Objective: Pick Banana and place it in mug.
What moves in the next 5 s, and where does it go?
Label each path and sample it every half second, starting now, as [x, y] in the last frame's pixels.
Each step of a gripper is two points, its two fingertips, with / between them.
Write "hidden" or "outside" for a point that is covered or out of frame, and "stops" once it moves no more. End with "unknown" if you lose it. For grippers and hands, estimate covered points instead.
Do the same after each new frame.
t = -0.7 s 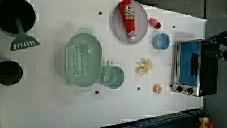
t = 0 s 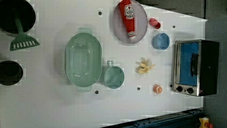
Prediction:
peeled toy banana: [145, 67] [145, 67] [145, 67] [145, 67] [146, 68] [146, 69] [157, 68] [179, 68] [195, 71] [167, 79] [141, 83]
robot gripper: outside outside outside [148, 66]/[159, 71] [141, 68]/[151, 71] [141, 69]/[147, 71] [151, 68]/[156, 70] [172, 68]/[176, 70] [187, 72]/[191, 74] [159, 79]/[163, 81] [133, 83]/[138, 85]

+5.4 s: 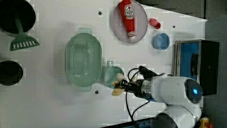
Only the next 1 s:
peeled toy banana: [121, 84] [113, 77] [113, 79]
robot gripper: [115, 85]/[119, 87] [115, 78]/[128, 87] [134, 73]/[148, 84]

